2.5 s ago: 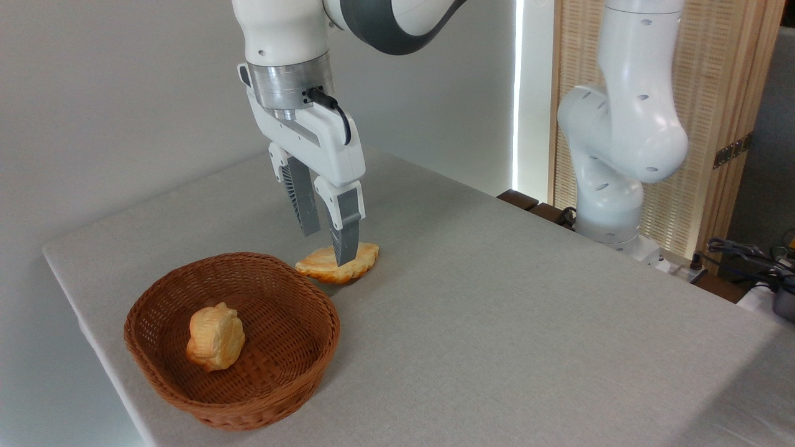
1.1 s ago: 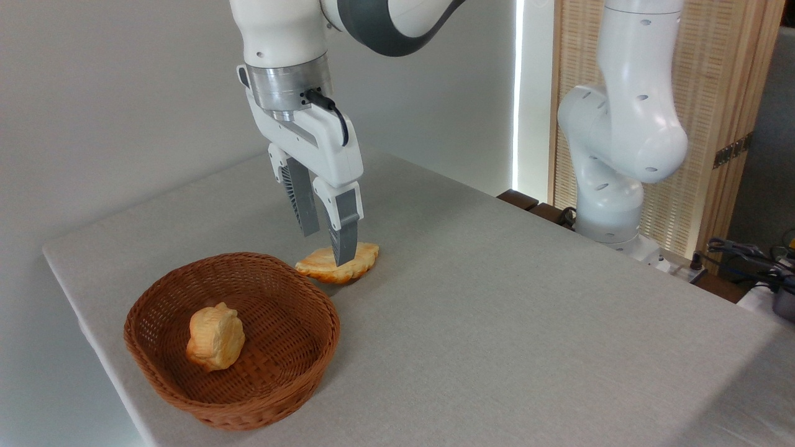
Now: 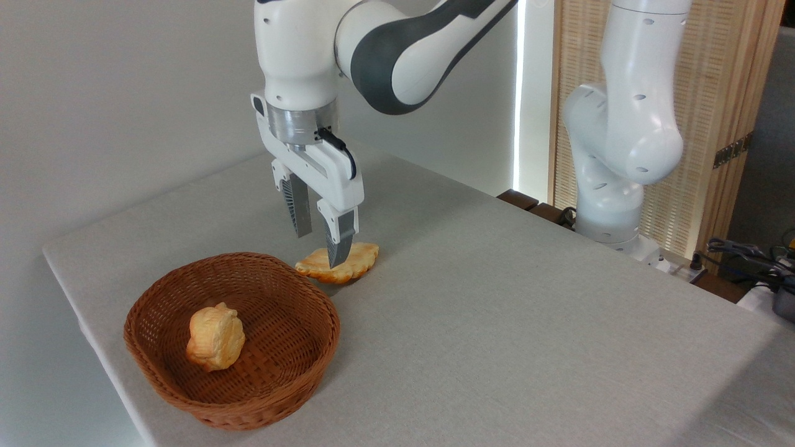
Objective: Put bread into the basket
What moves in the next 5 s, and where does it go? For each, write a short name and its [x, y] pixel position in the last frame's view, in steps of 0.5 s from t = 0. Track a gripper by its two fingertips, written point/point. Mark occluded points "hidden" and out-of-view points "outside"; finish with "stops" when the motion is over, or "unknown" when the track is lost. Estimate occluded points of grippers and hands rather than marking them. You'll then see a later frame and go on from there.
long golden pastry: [338, 262] [337, 261] [337, 261] [337, 260] [337, 260] [327, 255] [304, 243] [281, 232] [257, 246] [231, 277] [236, 325]
round bread roll: [215, 337] [215, 337] [215, 337] [215, 337] [215, 337] [215, 337] [215, 337] [215, 337] [215, 337] [215, 337] [187, 340]
robot gripper: [304, 235]/[337, 266] [305, 245]/[337, 275] [305, 255]/[338, 284] [306, 259]/[335, 285] [307, 259]/[331, 279] [300, 253]/[319, 269] [279, 241]/[296, 254] [258, 228]/[274, 238] [231, 236]/[251, 250] [199, 256]/[229, 279] [187, 252]/[232, 289]

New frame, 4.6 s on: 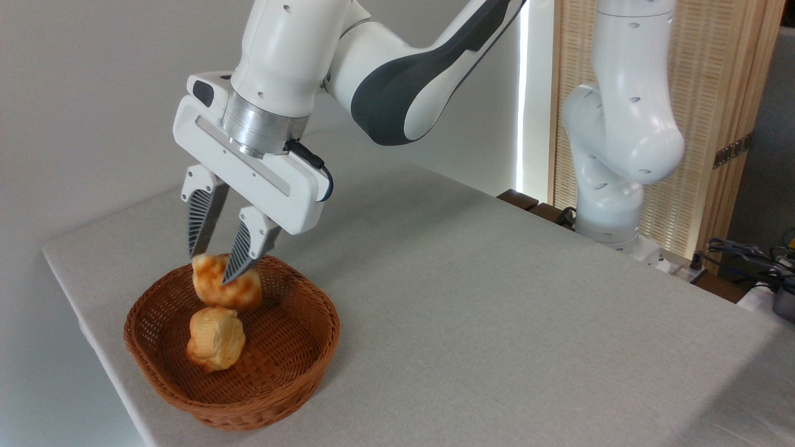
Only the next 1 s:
long golden pastry: [226, 283] [238, 335] [241, 346]
round bread roll: [215, 337] [180, 341] [183, 341]
robot gripper: [193, 260]/[225, 284] [185, 250]/[234, 291] [222, 228]/[263, 266]

